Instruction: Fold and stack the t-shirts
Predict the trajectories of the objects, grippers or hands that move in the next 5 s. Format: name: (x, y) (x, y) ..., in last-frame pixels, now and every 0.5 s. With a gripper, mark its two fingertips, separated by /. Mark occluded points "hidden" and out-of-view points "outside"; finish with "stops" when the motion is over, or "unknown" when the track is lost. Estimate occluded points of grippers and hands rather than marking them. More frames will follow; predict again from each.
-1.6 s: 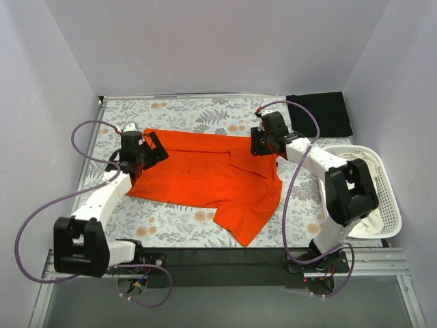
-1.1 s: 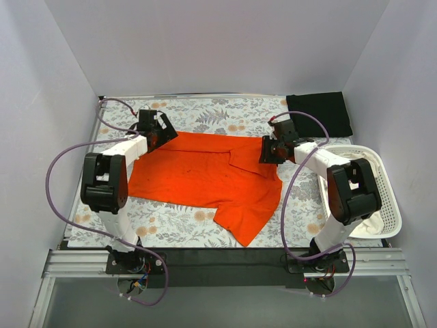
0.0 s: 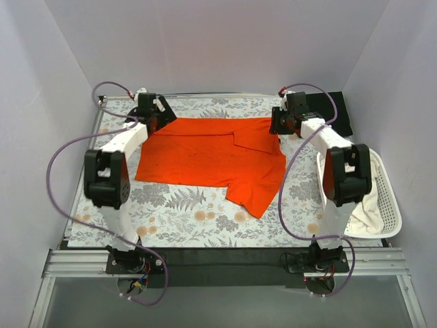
robot's left gripper: (162, 130)/(170, 111) (135, 169)/(140, 148) (138, 184)/(141, 166) (139, 185)/(141, 173) (140, 178)/(141, 174) (141, 178)/(141, 178) (140, 178)/(140, 178) (140, 179)/(140, 179) (137, 187)/(137, 187) (137, 182)/(137, 182) (139, 166)/(139, 166)
robot's right gripper: (270, 130)/(278, 130) (279, 162)/(295, 161) (277, 175)/(298, 175) (282, 177)/(292, 177) (282, 180)/(288, 180) (278, 188)/(284, 189) (278, 182)/(284, 184) (280, 183)/(281, 183) (286, 191)/(286, 191) (285, 175)/(285, 175) (282, 158)/(282, 158)

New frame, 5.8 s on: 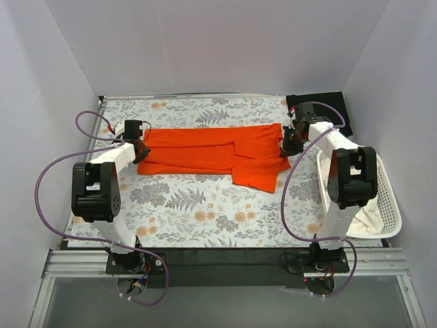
robot's left gripper: (144, 155)/(144, 155) (144, 159)/(144, 159) (143, 159)/(143, 159) (143, 159)/(143, 159) (139, 162)/(141, 153) (134, 150)/(139, 133) (147, 177)/(154, 162) (149, 177)/(156, 162) stops
robot's right gripper: (282, 155)/(282, 155) (281, 159)/(282, 159) (281, 158)/(282, 158) (282, 153)/(282, 153) (280, 153)/(285, 154) (264, 168)/(273, 167) (267, 188)/(276, 186) (271, 186)/(271, 186) (262, 148)/(262, 148) (256, 130)/(256, 130) (261, 130)/(261, 130)

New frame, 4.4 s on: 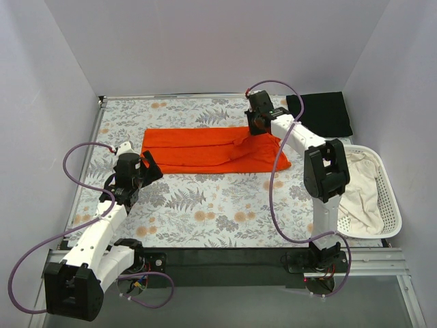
orange t-shirt: (214, 150) (214, 150) (214, 150) (214, 150) (214, 150) (214, 150) (214, 150) (214, 150) (216, 153) (218, 157) (218, 159)
robot's left gripper: (150, 179)/(157, 164) (151, 179)/(158, 164) (151, 179)/(159, 164) (154, 178)/(160, 167) (159, 163)/(162, 158) (161, 153)/(163, 149) (152, 147)/(157, 138) (149, 167)/(151, 163) (147, 170)/(148, 168) (137, 179)/(139, 166) (140, 177)/(145, 162)
robot's right gripper: (255, 131)/(255, 131) (261, 130)/(261, 130) (264, 128)/(265, 128) (263, 130)/(269, 130) (257, 145)/(263, 145) (256, 154)/(262, 153) (261, 152)/(267, 151) (274, 161)/(279, 162) (284, 160)/(290, 162) (282, 151)/(288, 153) (243, 135)/(249, 134)

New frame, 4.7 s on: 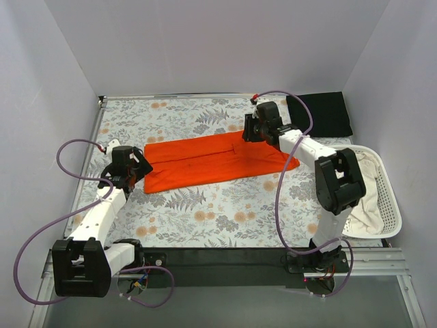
robot's left gripper: (140, 176)/(145, 162) (141, 177)/(146, 163) (142, 177)/(147, 163) (143, 177)/(147, 163) (144, 177)/(148, 163) (154, 171)/(157, 165) (156, 173)/(157, 169) (153, 191)/(154, 186) (148, 180)/(151, 165) (160, 153)/(166, 140) (165, 164)/(171, 153)
robot's right gripper: (244, 135)/(250, 134) (230, 140)/(236, 139) (232, 143)/(236, 142) (232, 142)/(232, 142) (227, 141)/(232, 139) (261, 146)/(268, 146) (285, 161)/(291, 163) (280, 142)/(286, 144) (268, 141)/(274, 142) (247, 157)/(251, 159) (252, 151)/(256, 153)

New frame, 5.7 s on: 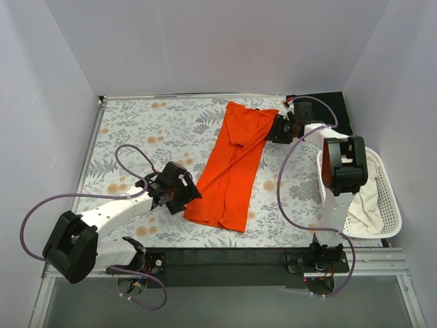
orange t-shirt: (232, 167) (232, 167) (235, 172) (238, 176) (238, 177) (238, 177) (237, 170) (236, 163) stops
robot's left gripper: (192, 207)/(198, 192) (191, 193)/(198, 180) (192, 196)/(200, 183) (193, 200)/(201, 186) (224, 150)/(228, 144) (231, 143)/(234, 138) (221, 134)/(224, 130) (212, 128)/(215, 121) (204, 139)/(212, 125) (203, 212)/(215, 199) (203, 218)/(213, 207)
robot's right gripper: (265, 138)/(272, 140) (242, 178)/(248, 178) (239, 214)/(245, 212) (256, 214)/(264, 211) (267, 151)/(273, 152) (263, 150)/(267, 151) (254, 137)/(259, 138) (251, 131)/(256, 132) (265, 129)/(272, 130) (267, 194)/(274, 193) (263, 211)/(271, 210)

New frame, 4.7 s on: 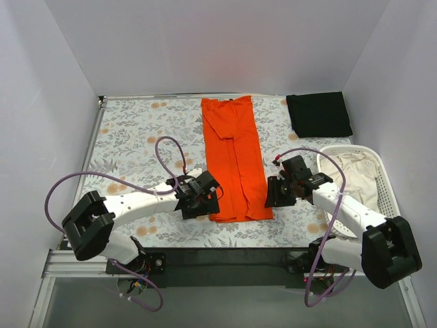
orange t-shirt: (236, 161) (236, 161) (236, 161) (236, 161) (235, 164) (234, 169) (233, 158) (232, 150) (232, 148) stops
robot's left gripper: (202, 218)/(214, 206) (206, 219)/(214, 210) (207, 220)/(215, 211) (209, 219)/(216, 213) (216, 217)/(217, 215) (213, 228)/(213, 228) (210, 190)/(210, 190) (209, 162)/(209, 162) (209, 154)/(209, 154) (208, 155)/(208, 154) (202, 153)/(209, 142)
robot's right gripper: (266, 205)/(273, 205) (264, 214)/(272, 213) (265, 215)/(273, 215) (266, 216)/(268, 216) (267, 216)/(267, 216) (271, 224)/(271, 224) (260, 178)/(260, 178) (261, 155)/(261, 155) (260, 148)/(260, 148) (259, 150)/(259, 150) (259, 151)/(265, 150)

